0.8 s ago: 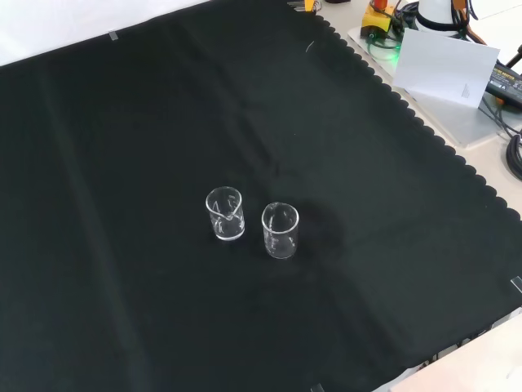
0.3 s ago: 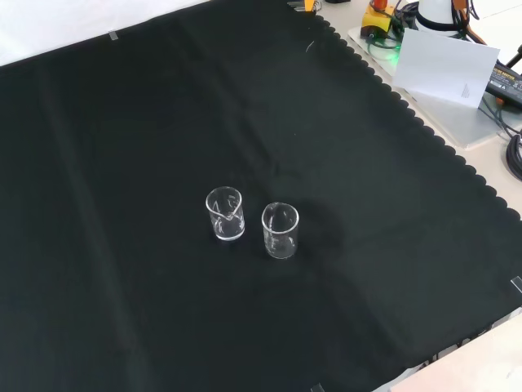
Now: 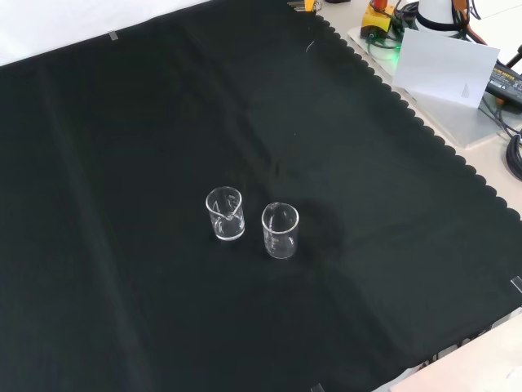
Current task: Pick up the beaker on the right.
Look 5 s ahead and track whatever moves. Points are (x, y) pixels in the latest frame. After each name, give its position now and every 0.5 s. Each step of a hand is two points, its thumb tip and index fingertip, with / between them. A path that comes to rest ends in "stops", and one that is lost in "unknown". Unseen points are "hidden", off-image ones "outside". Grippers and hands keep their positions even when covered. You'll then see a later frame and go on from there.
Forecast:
white five-fingered robot hand: outside outside outside outside (242, 72)/(186, 65) (235, 97)/(179, 93) (219, 121)/(164, 121) (217, 137)/(162, 144) (226, 147)/(170, 161) (235, 159)/(177, 176) (242, 173)/(180, 191)

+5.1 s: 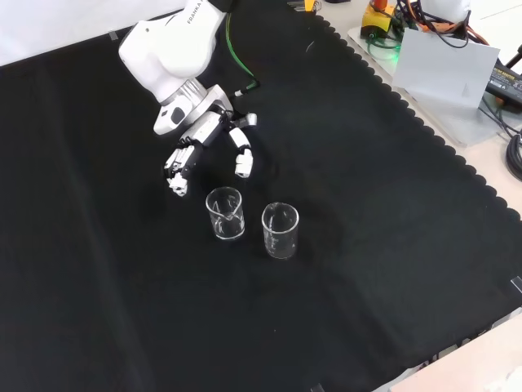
white five-fingered robot hand: (242, 175)/(181, 193) (244, 184)/(184, 203) (248, 194)/(186, 213) (250, 201)/(188, 220) (250, 206)/(194, 222) (250, 208)/(197, 222) (249, 210)/(201, 222) (249, 212)/(206, 221) (252, 213)/(211, 223) (255, 215)/(217, 224) (252, 211)/(212, 218)

